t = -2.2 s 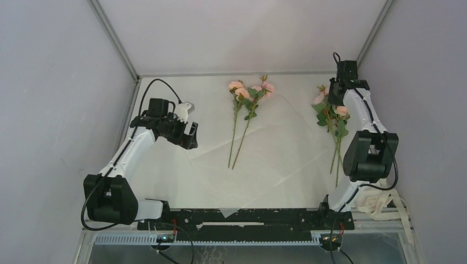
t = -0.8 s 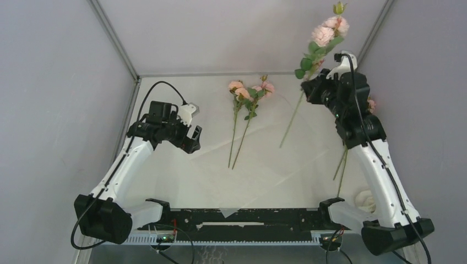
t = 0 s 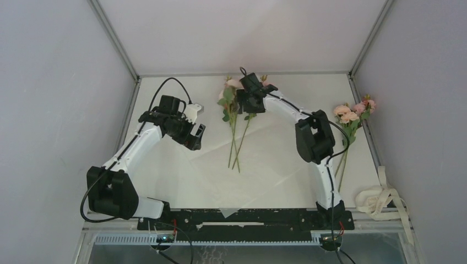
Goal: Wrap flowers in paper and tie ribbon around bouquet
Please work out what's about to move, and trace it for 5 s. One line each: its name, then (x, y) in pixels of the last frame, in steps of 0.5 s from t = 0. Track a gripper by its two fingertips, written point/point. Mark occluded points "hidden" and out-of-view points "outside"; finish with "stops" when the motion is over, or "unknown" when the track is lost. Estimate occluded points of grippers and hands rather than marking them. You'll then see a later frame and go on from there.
peach double rose stem: (346, 139) (345, 139) (341, 136) (346, 108) (308, 85) (250, 71) (235, 94) (230, 113) stops
pink rose stem: (356, 130) (355, 130) (352, 130) (355, 130) (355, 130) (355, 130) (355, 130) (355, 130) (352, 130) (358, 106) (327, 95)
robot's left gripper: (185, 138)/(200, 147) (184, 139)/(199, 148) (183, 139)/(198, 149) (184, 140)/(199, 149) (217, 112)/(227, 123) (244, 121)/(247, 124) (243, 126)/(243, 126) (227, 134)/(243, 130) (220, 124)/(237, 125) (188, 118)/(206, 119) (174, 133)/(192, 136)
robot's right gripper: (242, 112)/(256, 111) (342, 138)/(357, 146) (345, 142)/(345, 142) (354, 110)/(354, 110) (271, 89)/(271, 89) (243, 89)/(243, 89) (284, 97)/(296, 101) (346, 126)/(359, 137) (346, 126)/(356, 135) (353, 130)/(353, 130) (288, 79)/(288, 79)

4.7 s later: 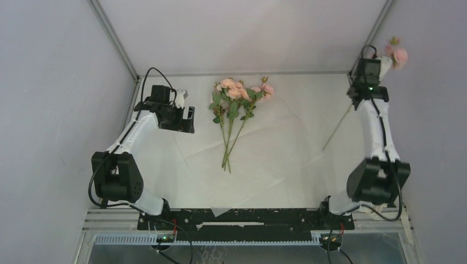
pink rose stem: (367, 85) (291, 104) (244, 117) stops
robot's left gripper: (175, 129)/(193, 131) (179, 133)/(192, 135) (205, 147)/(207, 147) (223, 149)/(224, 150) (233, 145)/(234, 146) (197, 138)/(205, 144) (190, 156)/(198, 167) (191, 156)/(199, 167) (211, 175)/(212, 193) (219, 174)/(217, 195) (217, 184)/(217, 184)
robot's right gripper: (358, 95)/(358, 95) (242, 105)/(242, 105) (243, 115)/(255, 117) (246, 138)/(247, 138) (244, 132)/(245, 133) (232, 159)/(238, 153) (235, 207)/(233, 194) (231, 193)/(231, 192) (233, 189)/(233, 189) (234, 189)/(234, 189) (234, 186)/(235, 186)

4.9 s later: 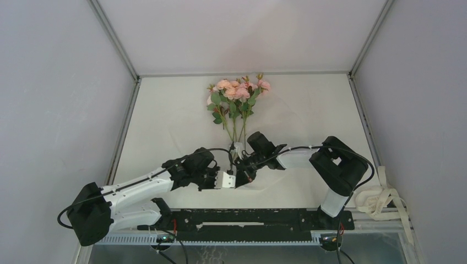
robot's left gripper: (217, 184)/(217, 184) (219, 182)/(219, 182) (225, 166)/(225, 166) (224, 155)/(224, 155) (225, 155)/(225, 155) (221, 152)/(222, 153) (210, 143)/(215, 150) (215, 162)/(217, 164) (215, 162)/(217, 164) (223, 157)/(226, 161) (239, 151)/(243, 155)
robot's right gripper: (234, 186)/(234, 186) (247, 155)/(249, 154) (246, 148)/(247, 149) (246, 144)/(249, 145) (248, 159)/(255, 158) (250, 164)/(250, 164) (252, 158)/(252, 158) (255, 157)/(255, 157) (247, 159)/(248, 159) (254, 167)/(254, 167) (262, 163)/(265, 164)

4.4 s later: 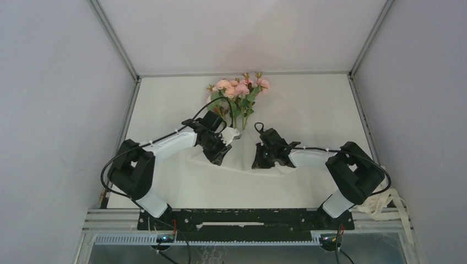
white wrapping paper: (243, 131) (243, 130) (243, 130) (243, 130) (243, 130) (243, 130) (243, 130) (244, 129) (242, 127) (235, 125) (233, 123)
robot's left gripper: (218, 160)/(221, 164) (239, 152)/(242, 155) (240, 151)/(244, 154) (240, 151)/(244, 155) (244, 153)/(249, 158) (250, 154)/(254, 159) (249, 153)/(254, 158) (249, 153)/(254, 158) (249, 151)/(254, 155) (249, 147)/(253, 150) (247, 144)/(251, 144)
robot's right gripper: (253, 167)/(253, 167) (259, 163)/(261, 164) (278, 171)/(289, 181) (282, 170)/(288, 176) (286, 170)/(286, 170) (285, 163)/(285, 163) (295, 157)/(302, 164) (294, 159)/(294, 159) (282, 143)/(282, 143) (260, 134)/(260, 134) (245, 135)/(252, 136)

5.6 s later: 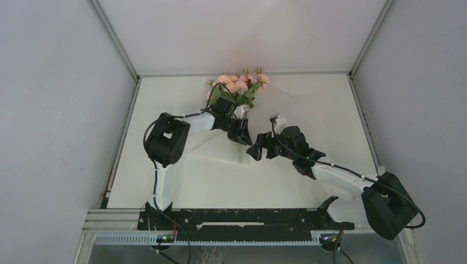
white wrapping paper: (235, 123) (236, 123) (234, 123) (231, 123) (227, 123) stops
robot's left gripper: (247, 144)/(251, 144) (247, 144)/(251, 144) (247, 144)/(251, 144) (245, 144)/(250, 145) (215, 134)/(224, 136) (208, 149)/(213, 150) (218, 162)/(218, 162) (218, 160)/(218, 160) (214, 151)/(220, 152) (216, 128)/(224, 125) (227, 136)/(228, 135)
robot's right gripper: (247, 151)/(261, 146) (243, 155)/(260, 150) (245, 149)/(251, 147) (244, 151)/(244, 151) (243, 153)/(243, 153) (244, 153)/(244, 153) (249, 152)/(249, 152) (241, 155)/(241, 155) stops

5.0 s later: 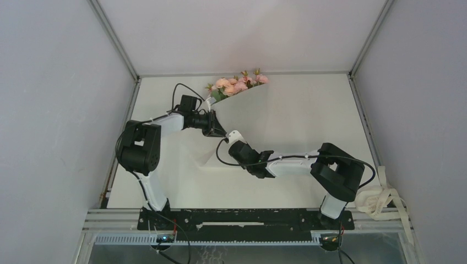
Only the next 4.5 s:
robot's left gripper: (228, 136)/(228, 136) (223, 139)/(223, 139) (222, 140)/(222, 140) (221, 141)/(221, 141) (221, 141)/(221, 141) (221, 141)/(221, 141) (221, 141)/(221, 141) (215, 139)/(222, 138) (174, 143)/(188, 133) (193, 141)/(204, 131)
robot's right gripper: (244, 156)/(244, 156) (236, 163)/(241, 158) (238, 160)/(238, 160) (240, 177)/(240, 177) (229, 155)/(229, 155) (210, 172)/(210, 172) (218, 154)/(218, 154) (229, 145)/(229, 145) stops

